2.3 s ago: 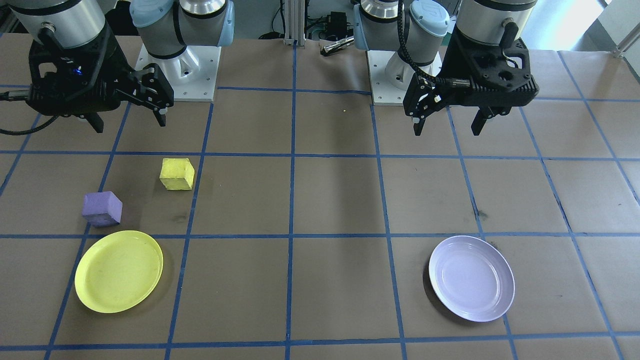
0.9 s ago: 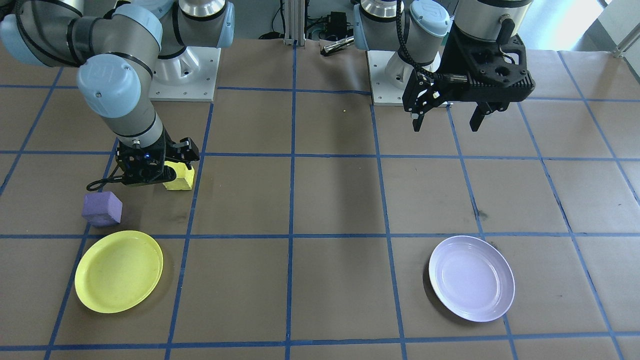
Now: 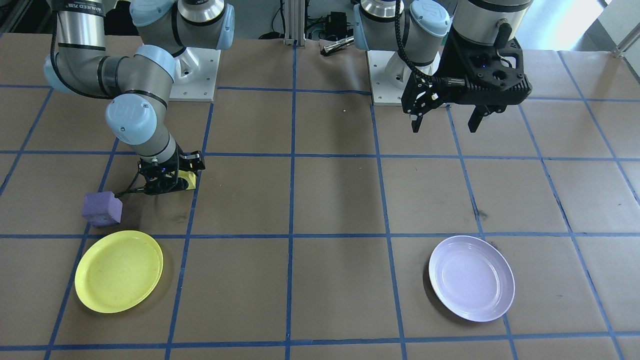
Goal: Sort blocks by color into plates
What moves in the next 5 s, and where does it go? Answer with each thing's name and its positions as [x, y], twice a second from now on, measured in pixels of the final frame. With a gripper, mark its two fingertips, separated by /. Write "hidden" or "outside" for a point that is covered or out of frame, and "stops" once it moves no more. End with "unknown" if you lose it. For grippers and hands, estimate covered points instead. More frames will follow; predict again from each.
yellow block: [177, 174] [151, 199] [126, 225] [109, 245] [110, 255] [112, 265] stops
purple block: [102, 208] [102, 208] [102, 208] [102, 208] [102, 208] [102, 208] [106, 207] [113, 206] [151, 201] [230, 192] [298, 187]
left gripper: [163, 184]/[197, 177] [134, 210]/[171, 201] [106, 235]/[144, 225] [85, 249]/[124, 237] [81, 237]/[118, 226] [77, 224]/[111, 214] [82, 217]/[116, 206] [92, 213]/[126, 200] [132, 206]/[165, 194] [213, 197]/[243, 186] [280, 188]/[309, 180]
right gripper: [415, 132]/[472, 132] [415, 133]/[472, 133] [415, 133]/[472, 133] [415, 132]/[472, 132] [416, 124]/[473, 124] [417, 117]/[475, 117] [417, 111]/[475, 111] [417, 105]/[474, 105] [417, 102]/[474, 102] stops

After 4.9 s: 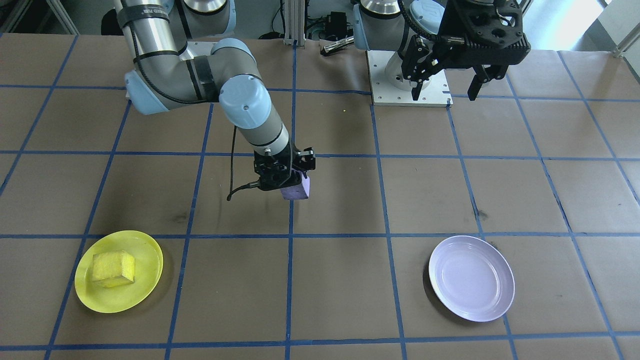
purple block: [295, 185] [308, 192] [320, 200] [326, 203] [326, 203] [326, 203] [326, 203] [326, 203] [326, 203] [334, 203] [368, 201]
left gripper: [280, 188]/[308, 179] [280, 189]/[313, 181] [280, 190]/[318, 184] [252, 175]/[295, 172] [203, 149]/[251, 148] [153, 124]/[207, 124] [135, 114]/[191, 114] stops
right gripper: [416, 100]/[472, 100] [414, 100]/[470, 100] [412, 99]/[467, 99] [393, 107]/[447, 107] [361, 120]/[412, 122] [329, 134]/[378, 137] [315, 155]/[359, 159] [312, 181]/[350, 185] [310, 203]/[343, 207] [317, 208]/[349, 212] [351, 204]/[386, 210]

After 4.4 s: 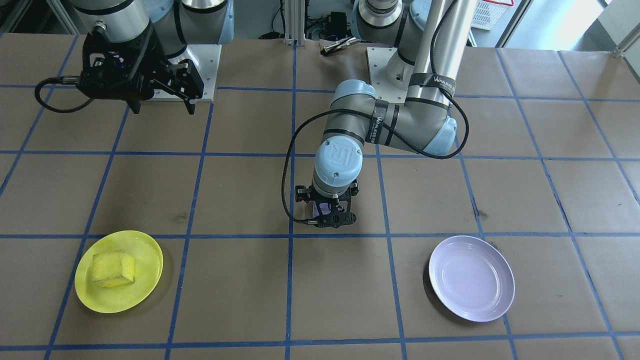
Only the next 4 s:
purple block: [326, 203] [360, 201] [395, 199] [425, 207] [445, 237] [466, 266] [474, 277] stops
right gripper: [310, 209]/[341, 213] [344, 205]/[377, 210] [378, 202]/[414, 208] [408, 208]/[446, 215] [428, 237]/[466, 245] [449, 266]/[487, 275] [440, 245]/[482, 252] [413, 195]/[460, 198] [385, 145]/[439, 145]

